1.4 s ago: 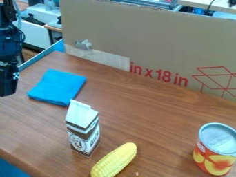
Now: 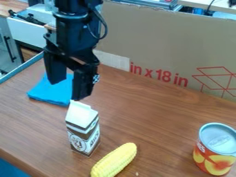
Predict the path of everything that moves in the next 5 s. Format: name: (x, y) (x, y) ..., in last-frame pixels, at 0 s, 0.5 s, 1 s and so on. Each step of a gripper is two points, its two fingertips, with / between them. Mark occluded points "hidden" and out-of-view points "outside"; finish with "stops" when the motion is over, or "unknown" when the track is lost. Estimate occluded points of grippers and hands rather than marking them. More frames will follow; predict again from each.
brown and white milk carton: (83, 129) (83, 129) (84, 130) (77, 128) (19, 110) (0, 96) (0, 94) stops
black robot gripper: (57, 81)/(80, 98) (65, 100)/(90, 113) (67, 112)/(94, 123) (59, 112)/(86, 125) (0, 96)/(27, 110) (0, 84)/(1, 97) outside outside outside outside (0, 62)/(18, 76)

